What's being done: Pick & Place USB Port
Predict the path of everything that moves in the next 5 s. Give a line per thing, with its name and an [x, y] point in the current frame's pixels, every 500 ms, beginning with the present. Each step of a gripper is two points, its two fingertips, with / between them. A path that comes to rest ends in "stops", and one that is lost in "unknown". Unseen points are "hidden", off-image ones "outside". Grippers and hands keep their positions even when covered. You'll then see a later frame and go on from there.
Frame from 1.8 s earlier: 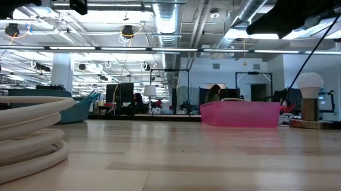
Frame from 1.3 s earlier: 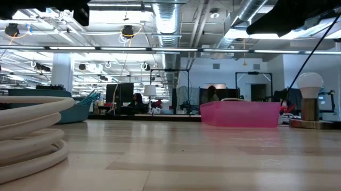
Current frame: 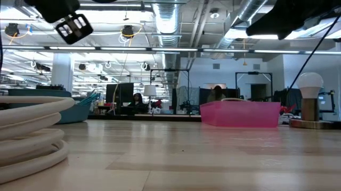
coiled white USB cable: [28, 137] [28, 137] [28, 137] [28, 137] [28, 137] [37, 117] [49, 92] [103, 50] [153, 27] [168, 27] [172, 30]
robot's left gripper: [70, 14]/[69, 13] [47, 25]/[47, 25] [50, 26]/[45, 19] [41, 87]/[24, 71] [27, 111]/[6, 97] [21, 131]/[5, 122] [29, 104]/[27, 103] [113, 9]/[112, 8] [137, 8]/[137, 7] [149, 12]/[149, 12] [157, 23]/[157, 22]
robot's right gripper: [247, 31]/[247, 33] [245, 34]/[245, 35] [245, 34]/[245, 35] [245, 34]/[245, 35] [245, 34]/[245, 35] [245, 34]/[245, 35] [245, 34]/[245, 35] [245, 34]/[245, 35] [244, 34]/[245, 35] [239, 34]/[239, 37] [212, 30]/[213, 34]

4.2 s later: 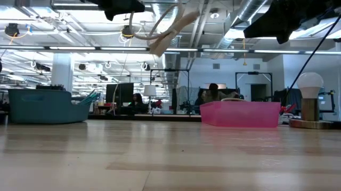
coiled white USB cable: [165, 25] [169, 28] [174, 32] [177, 35] [177, 40] [183, 41] [217, 59] [231, 83] [229, 93] [222, 98] [221, 100]
robot's left gripper: [143, 8]/[143, 8] [153, 16]/[153, 16] [157, 21]/[157, 21] [157, 21]/[157, 21] [157, 21]/[157, 21] [157, 21]/[157, 18] [153, 33]/[154, 28] [151, 37]/[152, 33] [151, 37]/[151, 33] [151, 37]/[151, 33] [149, 33]/[149, 29]
robot's right gripper: [244, 33]/[244, 35] [228, 35]/[230, 37] [207, 29]/[208, 36] [201, 17]/[201, 34] [194, 32]/[194, 35] [200, 30]/[200, 30] [230, 43]/[230, 43] [240, 67]/[240, 67] [237, 89]/[237, 89] [227, 85]/[231, 85] [213, 55]/[216, 59]

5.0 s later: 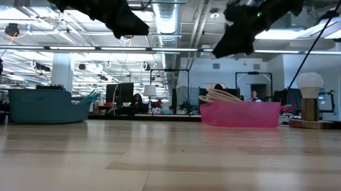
robot's left gripper: [149, 33]/[149, 29] outside outside outside outside [75, 13]/[73, 11] [75, 12]/[73, 10] [76, 18]/[74, 17] [82, 38]/[80, 36] [84, 43]/[83, 42] [86, 50]/[84, 49]
robot's right gripper: [213, 55]/[216, 59] [231, 16]/[231, 19] outside/[246, 2] [259, 3]/[257, 7] [268, 9]/[266, 12] [272, 14]/[270, 17] [275, 14]/[272, 16] [280, 27]/[277, 30] [283, 34]/[280, 36] [284, 44]/[281, 46] [284, 44]/[281, 47]

